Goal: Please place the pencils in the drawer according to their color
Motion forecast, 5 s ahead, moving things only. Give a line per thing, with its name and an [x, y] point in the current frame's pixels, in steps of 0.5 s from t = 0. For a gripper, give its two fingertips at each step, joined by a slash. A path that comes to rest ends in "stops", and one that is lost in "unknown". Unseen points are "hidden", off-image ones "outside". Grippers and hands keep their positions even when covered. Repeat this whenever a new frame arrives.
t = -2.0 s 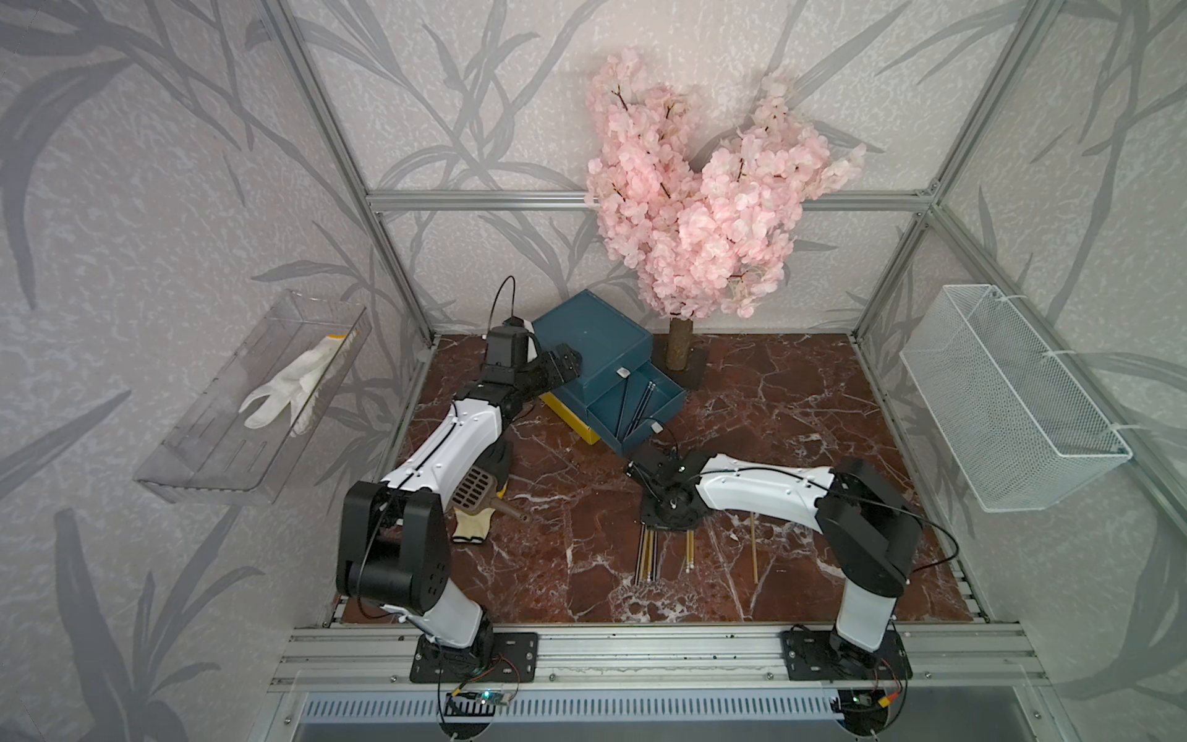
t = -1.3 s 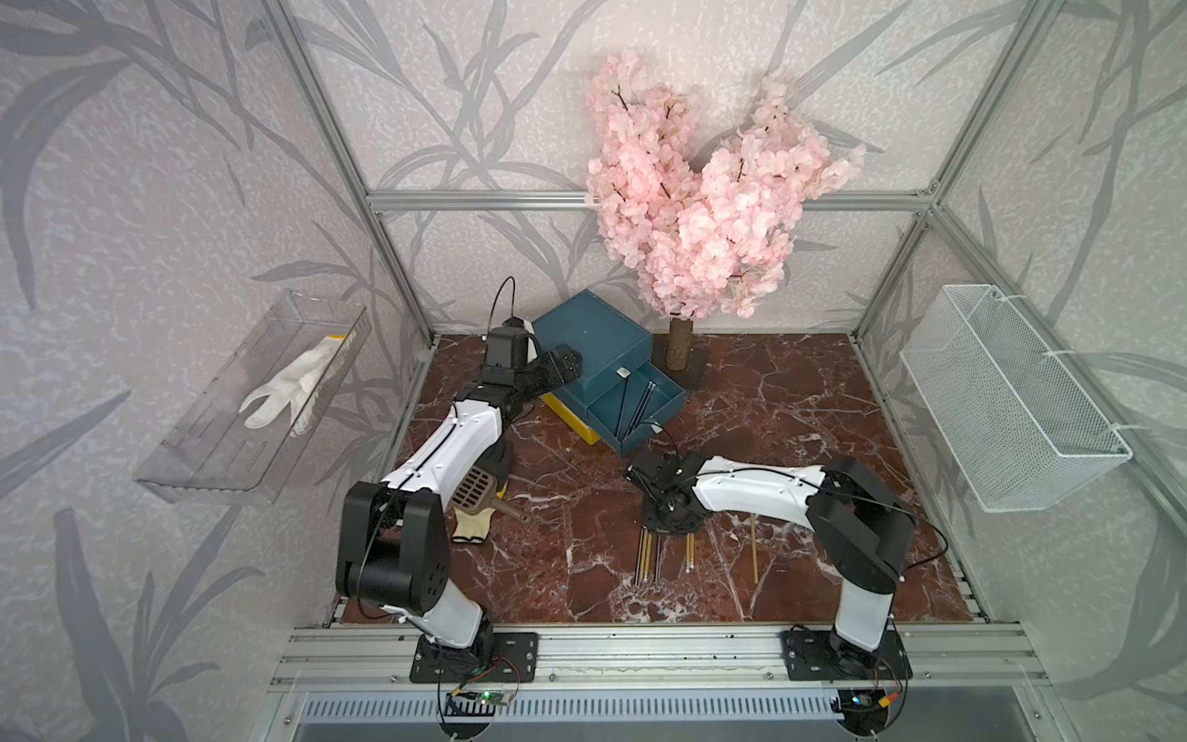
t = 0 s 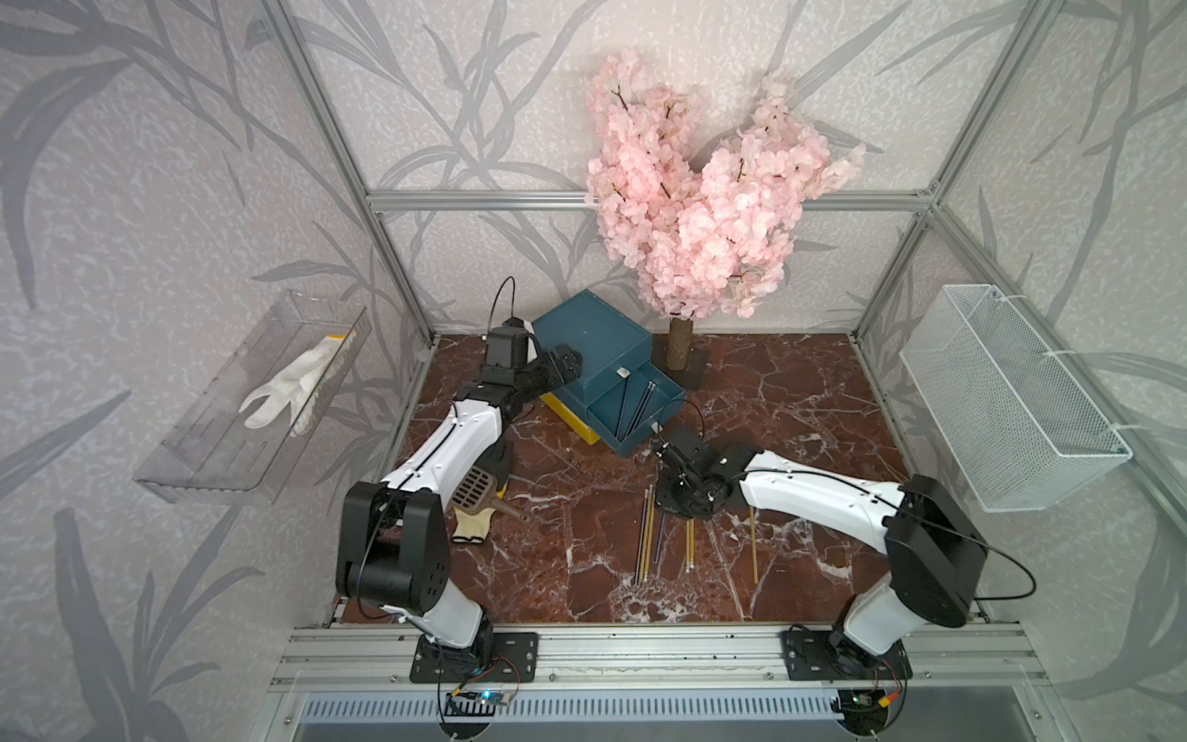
dark blue pencil: [668, 529] [660, 444] [648, 406] [638, 408] stops
robot's right gripper: [663, 505]/[666, 506] [666, 428]/[668, 430] [652, 386]/[655, 387] [642, 390]/[644, 391] [627, 391]/[642, 400] [630, 461]/[648, 466] [630, 522]/[649, 524] stops

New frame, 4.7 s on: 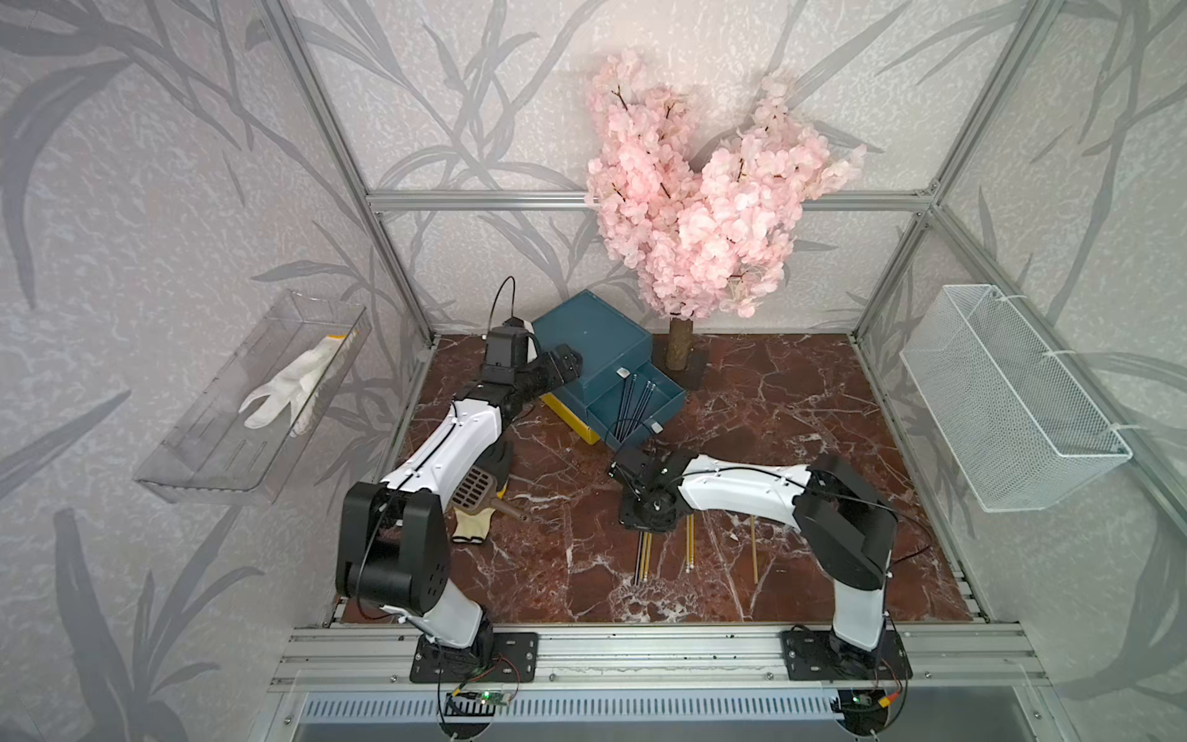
dark blue pencil: [642, 536] [641, 537] [640, 538] [639, 536] [623, 539] [622, 522] [629, 449] [629, 420] [632, 406] stops
robot's right gripper: [627, 523]/[643, 525] [632, 527]/[648, 529] [634, 528]/[648, 529] [640, 531]/[643, 531] [624, 529]/[627, 529] [622, 507]/[625, 508] [632, 432]/[634, 433] [631, 406]/[634, 408] [645, 382]/[647, 384] [641, 387]/[644, 389] [621, 390]/[638, 398]

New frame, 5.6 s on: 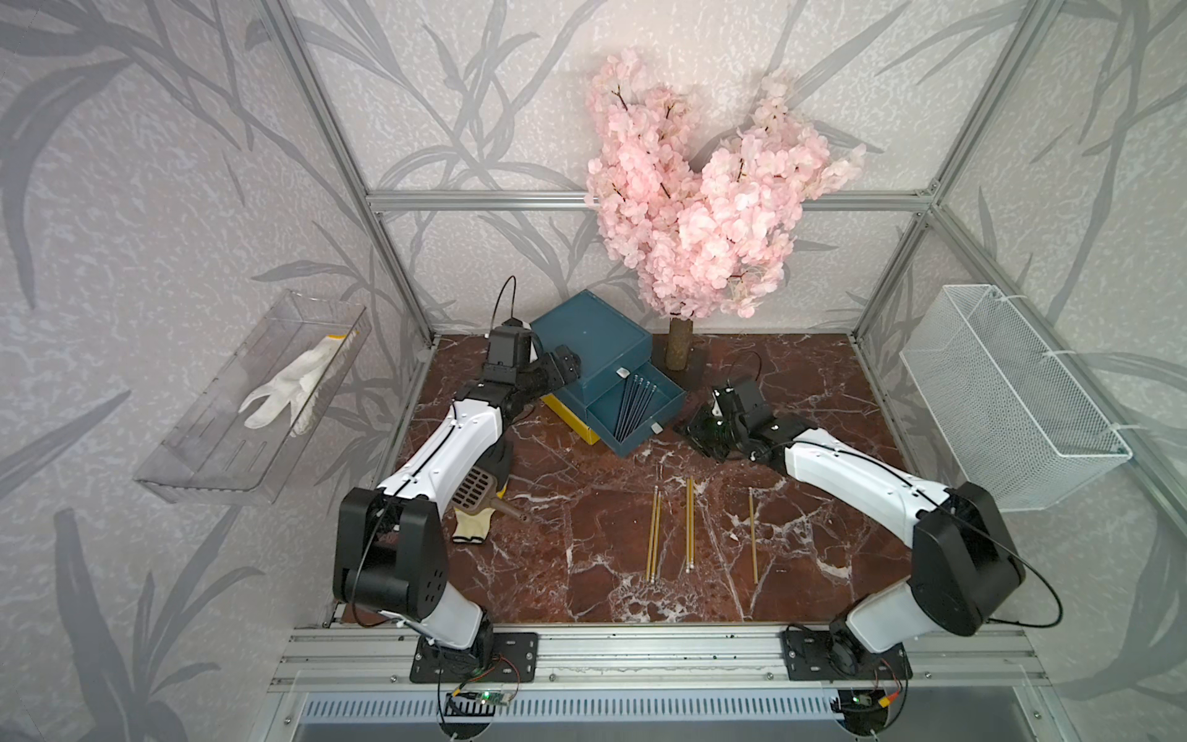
dark blue pencil: [632, 408] [621, 398] [610, 388] hidden hidden hidden hidden hidden hidden hidden hidden
dark blue pencil: [632, 404] [621, 395] [610, 386] hidden hidden hidden hidden hidden hidden hidden hidden
teal drawer: [629, 404] [617, 393] [605, 382] [603, 380] [600, 378] stops
robot's right gripper: [674, 428]/[680, 434] [655, 427]/[655, 428] [624, 410]/[625, 411] [616, 406]/[616, 407] [629, 421]/[629, 422] [616, 394]/[617, 394] [617, 408]/[621, 416] [622, 413]/[631, 430] [620, 404]/[628, 421] stops

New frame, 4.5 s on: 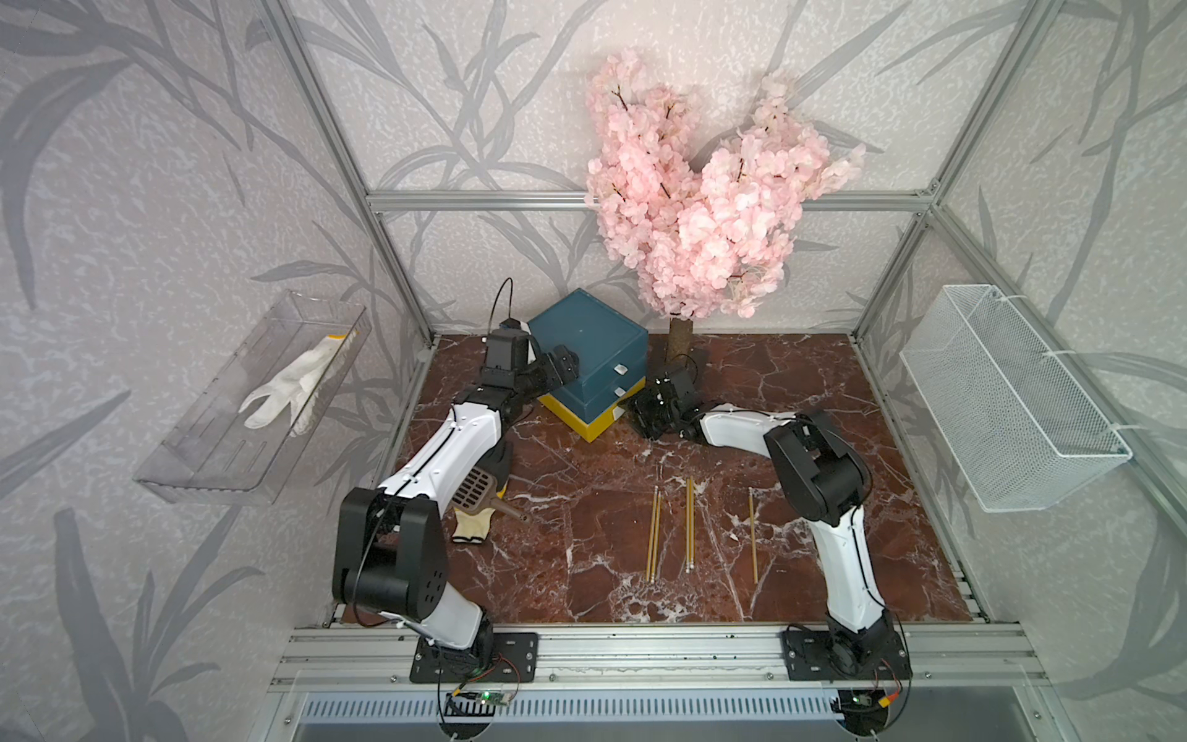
yellow drawer: [592, 393] [592, 393] [592, 393] [592, 393] [592, 393] [599, 401] [615, 416] [632, 436] stops
robot's right gripper: [618, 404]/[626, 420] [618, 404]/[626, 420] [619, 405]/[627, 420] [619, 404]/[626, 419] [620, 408]/[627, 423] [628, 418]/[635, 432] [643, 439]/[651, 453] [666, 462]/[676, 476] [659, 491]/[676, 500] [642, 527]/[658, 531] [639, 530]/[654, 533]

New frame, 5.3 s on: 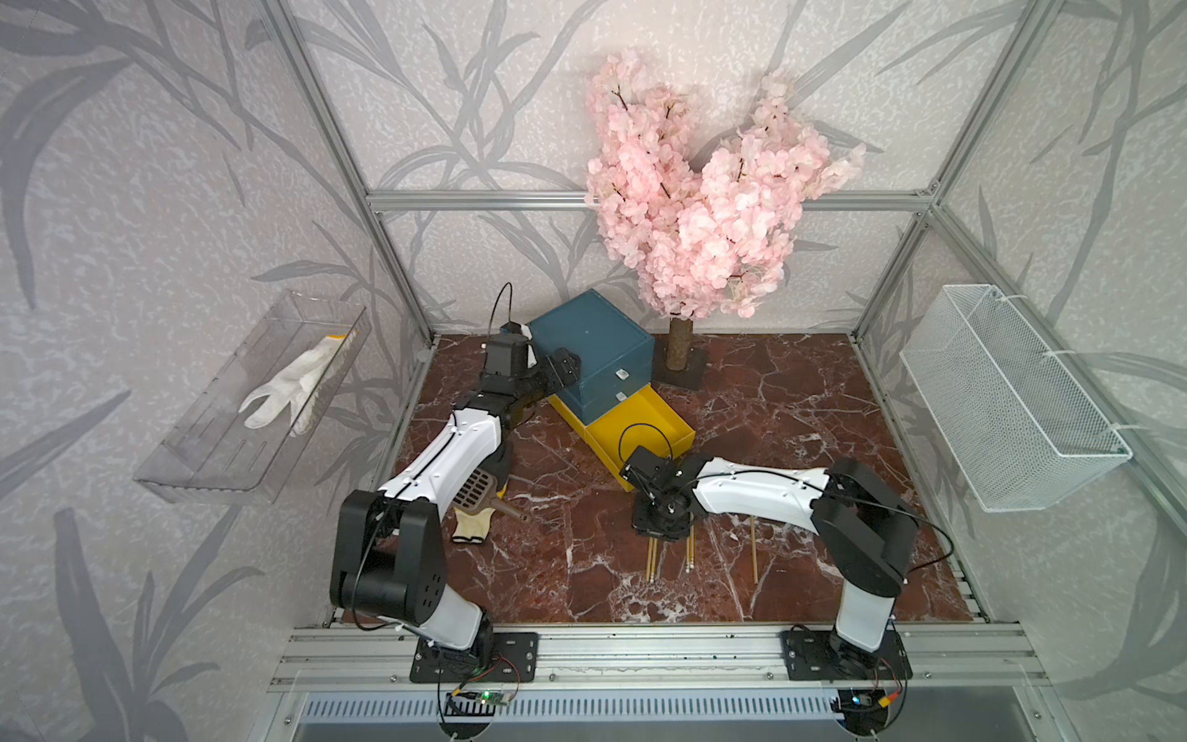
yellow pencil: [651, 534] [650, 534] [649, 534] [660, 507] [663, 464] [649, 434] [637, 437] stops
robot's right gripper: [639, 532]/[655, 535] [642, 536]/[654, 539] [647, 538]/[650, 539] [649, 533]/[652, 534] [665, 451]/[667, 453] [646, 427]/[648, 429] [628, 441]/[644, 448] [648, 460]/[665, 467] [655, 505]/[673, 510] [654, 530]/[670, 532] [659, 534]/[662, 534]

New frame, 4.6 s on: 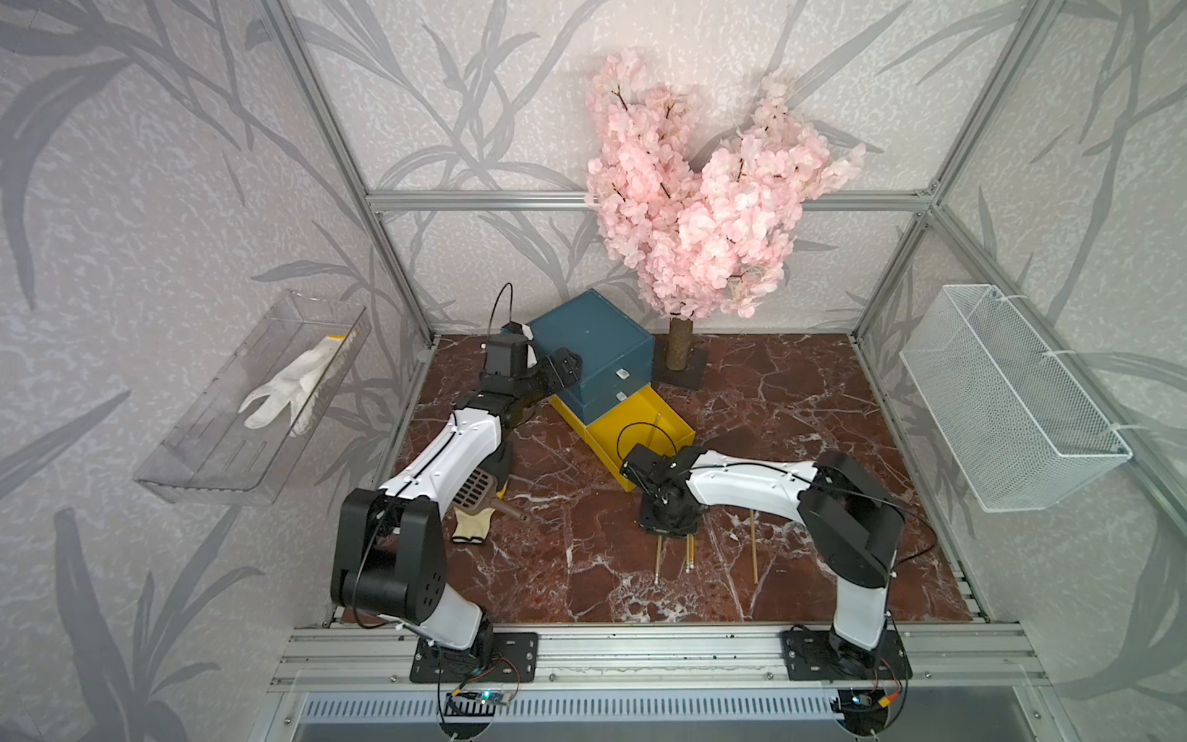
yellow pencil: [660, 536] [659, 538] [658, 519] [658, 468] [655, 428] [653, 427] [645, 440] stops
robot's left gripper: [544, 382]/[580, 363] [544, 382]/[580, 363] [541, 383]/[578, 364] [532, 386]/[570, 365] [522, 394]/[562, 372] [518, 398]/[559, 374] [521, 430]/[559, 400] [537, 458]/[576, 431] [565, 486]/[608, 465] stops
robot's right gripper: [654, 532]/[667, 534] [659, 534]/[662, 534] [655, 524]/[658, 525] [659, 471]/[662, 472] [661, 425]/[663, 426] [648, 417]/[650, 418] [632, 432]/[648, 438] [655, 438]/[671, 445] [684, 483]/[702, 490] [695, 515]/[711, 518] [692, 522]/[706, 525]

